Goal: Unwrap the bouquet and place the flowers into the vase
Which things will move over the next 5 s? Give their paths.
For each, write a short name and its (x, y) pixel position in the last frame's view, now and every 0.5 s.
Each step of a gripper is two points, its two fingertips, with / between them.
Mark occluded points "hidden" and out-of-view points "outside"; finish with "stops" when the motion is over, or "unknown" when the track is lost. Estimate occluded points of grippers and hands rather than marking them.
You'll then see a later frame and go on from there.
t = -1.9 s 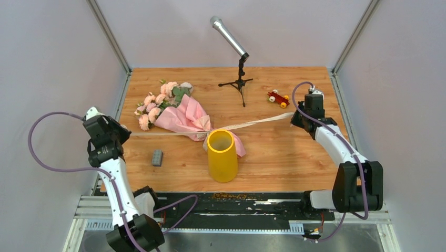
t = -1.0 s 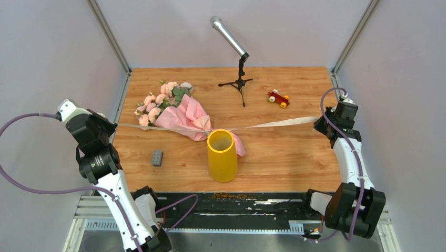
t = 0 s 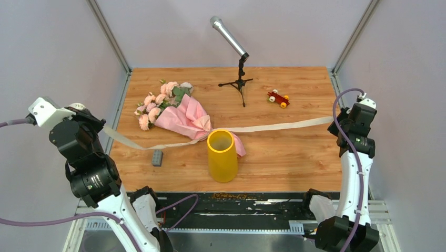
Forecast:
pink wrapped bouquet: (185, 116) (185, 116) (185, 116) (185, 116) (185, 116) (183, 111) (182, 105) (180, 100) stops
cream ribbon: (217, 132) (216, 135) (215, 137) (215, 138) (215, 138) (210, 134) (206, 130) (201, 126) (200, 125) (198, 125) (196, 124)
robot's left gripper: (85, 109)/(85, 109) (92, 132)/(103, 120) (106, 131)/(125, 117) (151, 137)/(166, 127) (166, 136)/(178, 126) (171, 125)/(177, 120) (170, 110)/(174, 106) (159, 103)/(172, 94) (171, 94)/(189, 90) (190, 111)/(201, 110) (193, 113)/(199, 113)
robot's right gripper: (333, 124)/(334, 125) (324, 123)/(340, 133) (291, 116)/(308, 121) (245, 150)/(259, 146) (237, 158)/(247, 156) (237, 153)/(238, 153) (222, 143)/(223, 143) (219, 139)/(221, 138) (220, 134)/(226, 130) (212, 121)/(220, 116) (209, 119)/(218, 114)

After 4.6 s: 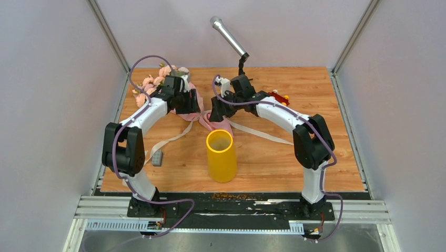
robot's left gripper: (190, 112)/(200, 111) (194, 114)/(200, 113) (196, 115)/(201, 115) (199, 119)/(203, 118) (201, 118)/(201, 118) (198, 117)/(198, 117) (193, 117)/(194, 117) (193, 107)/(196, 107) (197, 111)/(200, 110) (195, 114)/(197, 114) (196, 116)/(198, 116)
robot's right gripper: (211, 120)/(219, 114) (209, 119)/(218, 115) (212, 118)/(215, 117) (213, 122)/(214, 122) stops

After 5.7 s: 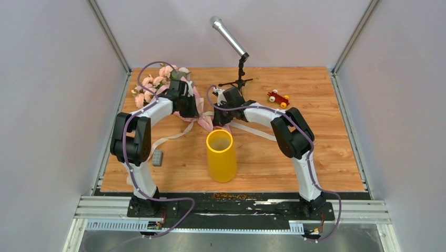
robot's right gripper: (214, 124)/(215, 123) (215, 124)/(215, 123) (215, 123)/(216, 123) (215, 123)/(216, 123) (215, 123)/(216, 123) (215, 123)/(216, 123) (215, 124)/(216, 123) (218, 122)/(220, 121) (214, 114)/(218, 112) (213, 117)/(218, 114) (213, 119)/(218, 116)

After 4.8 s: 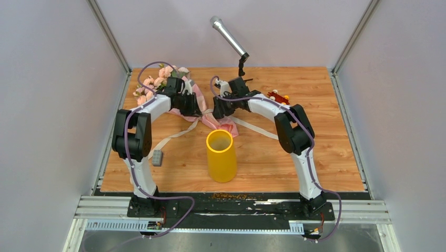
robot's right gripper: (213, 118)/(218, 116) (213, 118)/(218, 116) (215, 119)/(220, 117) (208, 115)/(213, 112) (205, 117)/(211, 113) (212, 120)/(219, 116) (208, 112)/(216, 107) (205, 107)/(213, 102) (204, 107)/(212, 103) (201, 108)/(209, 103) (202, 111)/(207, 108)

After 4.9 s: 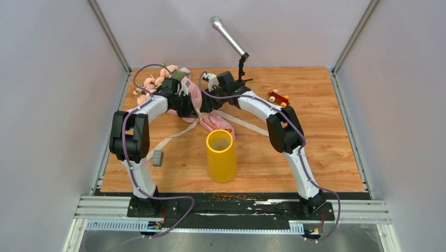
robot's left gripper: (198, 116)/(198, 116) (198, 116)/(198, 116) (196, 116)/(196, 116) (198, 117)/(199, 117) (201, 116)/(206, 116) (203, 116)/(203, 116) (200, 117)/(200, 117) (202, 116)/(207, 115) (202, 117)/(207, 116) (205, 120)/(210, 119) (206, 120)/(209, 120)
robot's right gripper: (202, 111)/(207, 107) (202, 111)/(204, 110) (207, 113)/(208, 113) (210, 110)/(210, 109) (208, 107)/(208, 107) (210, 109)/(210, 109) (215, 107)/(216, 107) (213, 109)/(213, 109) (212, 114)/(213, 114) stops

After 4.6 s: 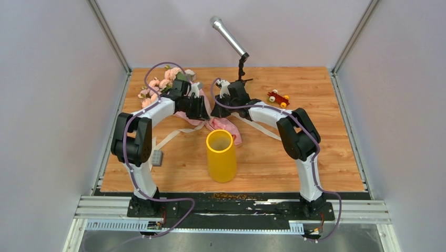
pink wrapped bouquet: (187, 102) (187, 102) (187, 102) (188, 102) (189, 103) (189, 103) (192, 104) (209, 112) (229, 121) (231, 124) (232, 125)
cream ribbon: (203, 125) (203, 125) (203, 125) (203, 125) (204, 126) (205, 126) (207, 128) (215, 135) (223, 141) stops
robot's left gripper: (205, 119)/(209, 119) (206, 120)/(208, 120) (207, 120)/(208, 120) (206, 120)/(206, 120) (203, 119)/(203, 119) (177, 110)/(192, 106) (178, 119)/(193, 115) (180, 119)/(195, 116) (188, 121)/(204, 121) (199, 95)/(215, 101) (225, 93)/(240, 103)
robot's right gripper: (212, 114)/(213, 114) (212, 114)/(213, 114) (212, 114)/(213, 113) (215, 113)/(215, 113) (216, 113)/(223, 110) (215, 125)/(226, 115) (220, 130)/(225, 124) (243, 136)/(245, 135) (260, 152)/(266, 151) (262, 143)/(277, 143) (258, 134)/(264, 135)

